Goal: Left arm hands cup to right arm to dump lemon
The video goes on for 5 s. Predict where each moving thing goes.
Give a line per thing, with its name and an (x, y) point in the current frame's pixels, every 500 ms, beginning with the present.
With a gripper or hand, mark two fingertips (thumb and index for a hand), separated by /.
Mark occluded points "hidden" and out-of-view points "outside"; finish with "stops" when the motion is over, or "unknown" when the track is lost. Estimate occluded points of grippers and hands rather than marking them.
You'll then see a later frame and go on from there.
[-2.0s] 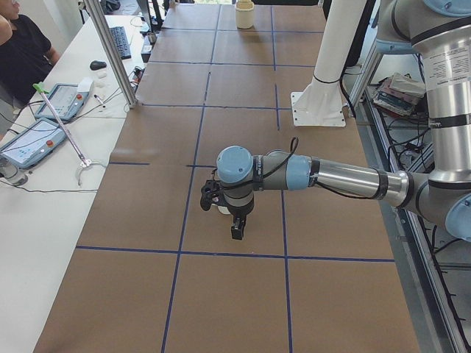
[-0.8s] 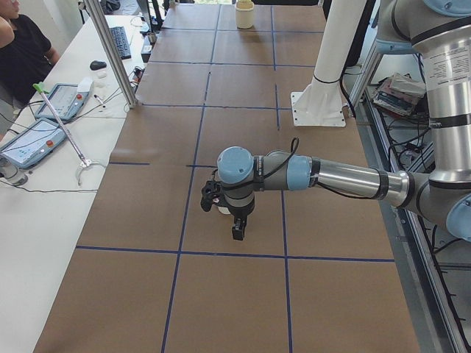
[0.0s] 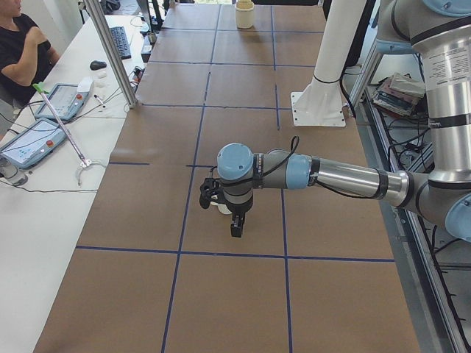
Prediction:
white mug: (225, 202) (225, 202) (225, 202) (225, 202) (224, 198) (223, 194) (217, 155) (211, 113) (215, 93) (224, 83) (233, 72)
human hand on the left: (40, 31)/(46, 38) (60, 40)/(66, 48) (77, 46)/(83, 54) (87, 48)/(94, 54) stops
human hand on the right: (56, 60)/(54, 66) (53, 60)/(55, 65) (59, 57)/(64, 62) (85, 49)/(91, 54) (88, 48)/(95, 53) stops
robot's left gripper: (239, 233)/(243, 207) (232, 220)/(236, 197) (226, 214)/(229, 192) (226, 213)/(230, 193) (226, 213)/(229, 195) (224, 202)/(224, 198) (206, 157)/(206, 156) (209, 108)/(209, 107) (220, 92)/(220, 91) (232, 80)/(232, 79) (238, 73)/(238, 73)
robot's right gripper: (251, 1)/outside (250, 2)/outside (245, 8)/(244, 4) (241, 15)/(240, 11) (238, 22)/(237, 18) (234, 36)/(234, 32) (233, 58)/(232, 53) (243, 72)/(239, 66) (247, 76)/(242, 66) stops

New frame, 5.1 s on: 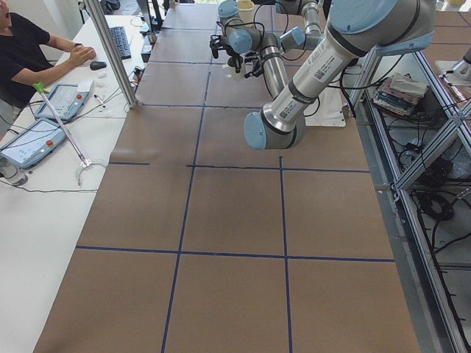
robot's left gripper: (238, 73)/(238, 72) (239, 72)/(239, 71) (241, 72)/(241, 72) (242, 72)/(242, 72) (244, 72)/(244, 71) (245, 71)/(245, 71) (246, 69)/(244, 60) (243, 69)/(241, 54) stops
robot's right gripper: (246, 79)/(241, 67) (246, 79)/(241, 67) (246, 79)/(241, 67) (245, 79)/(240, 67) (244, 79)/(239, 66) (243, 78)/(239, 67) (245, 79)/(240, 68) (244, 68)/(240, 59) (241, 49)/(239, 44) (239, 33)/(237, 29) (238, 21)/(236, 18)

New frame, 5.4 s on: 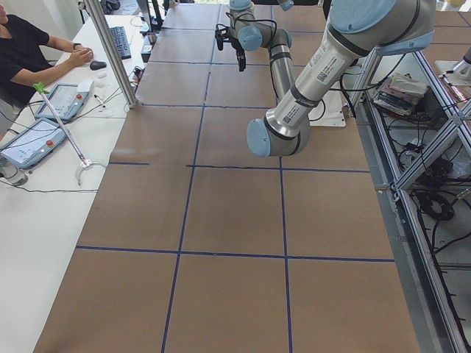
white mug: hidden hidden hidden hidden hidden hidden hidden hidden hidden (207, 13) (210, 31)
robot's left gripper: (241, 71)/(239, 57) (242, 72)/(239, 57) (242, 71)/(239, 56) (242, 70)/(240, 55) (243, 70)/(240, 54) (243, 72)/(241, 57) (243, 72)/(240, 57) (242, 72)/(240, 57) (240, 72)/(237, 56) (236, 71)/(233, 55) (229, 67)/(226, 52)
robot's right gripper: (239, 13)/(239, 12) (240, 3)/(243, 7) outside/(244, 5) outside/(246, 2) outside outside outside outside outside/(214, 6) (204, 9)/(210, 21) (207, 29)/(209, 34)

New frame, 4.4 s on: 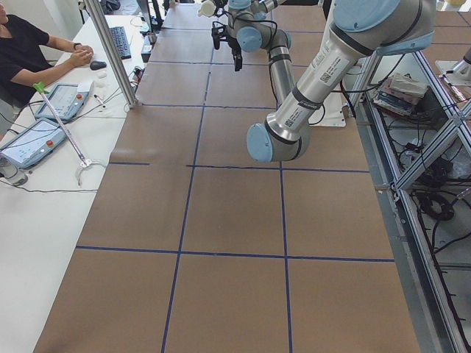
white mug: (207, 8) (209, 26) (211, 45) (216, 52) (220, 56) (225, 60) (226, 61) (225, 59) (224, 58) stops
robot's left gripper: (237, 71)/(234, 55) (231, 69)/(229, 54) (225, 63)/(222, 48) (224, 61)/(220, 47) (226, 64)/(223, 50) (227, 68)/(224, 56) (231, 66)/(228, 55) (234, 66)/(231, 56) (234, 64)/(233, 59) (234, 63)/(234, 60) (234, 59)/(234, 58)
robot's right gripper: (204, 4)/(210, 18) (206, 22)/(210, 29) (213, 50)/(212, 48) (226, 71)/(224, 62) (230, 74)/(227, 63) (230, 73)/(227, 61) (228, 72)/(225, 60) (226, 70)/(224, 58) (227, 71)/(224, 59) (229, 71)/(226, 59) (233, 73)/(229, 60)

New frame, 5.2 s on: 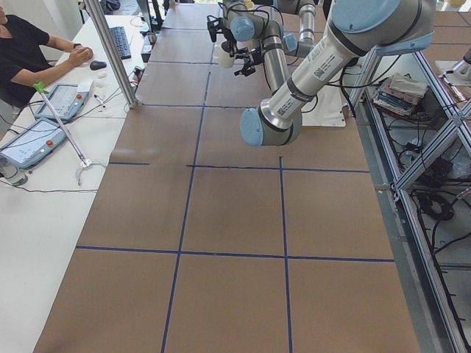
white mug: (224, 55) (225, 79) (225, 103) (225, 132) (226, 166) (220, 181) (214, 196) stops
robot's left gripper: (232, 57)/(232, 57) (225, 60)/(225, 59) (232, 93)/(232, 92) (226, 136)/(226, 135) (227, 169)/(228, 168) (224, 189)/(225, 188) (220, 199)/(219, 198) (223, 203)/(221, 188) (222, 187)/(221, 164) (222, 201)/(228, 178) (227, 214)/(232, 190)
robot's right gripper: (236, 75)/(232, 62) (240, 76)/(235, 65) (231, 72)/(226, 61) (219, 60)/(214, 50) (210, 38)/(205, 32) (213, 22)/(208, 17) (215, 20)/(211, 15) (216, 17)/(212, 13) (222, 12)/(220, 7) outside outside

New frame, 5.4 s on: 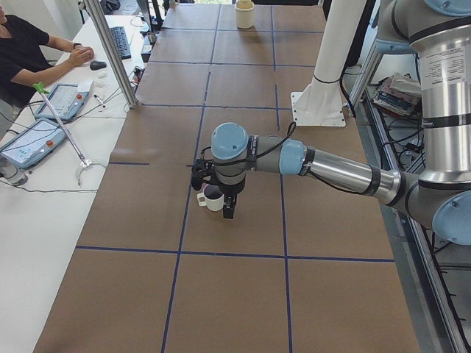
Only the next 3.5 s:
robot's left gripper: (230, 214)/(234, 189) (230, 211)/(235, 186) (238, 209)/(242, 184) (243, 229)/(245, 203) (238, 238)/(240, 212) (234, 235)/(237, 209) (232, 234)/(235, 208) (231, 242)/(234, 216)
robot's right gripper: outside outside outside (252, 0)/outside (253, 1)/outside (254, 3)/outside (254, 6)/(254, 0) (254, 8)/(254, 3)

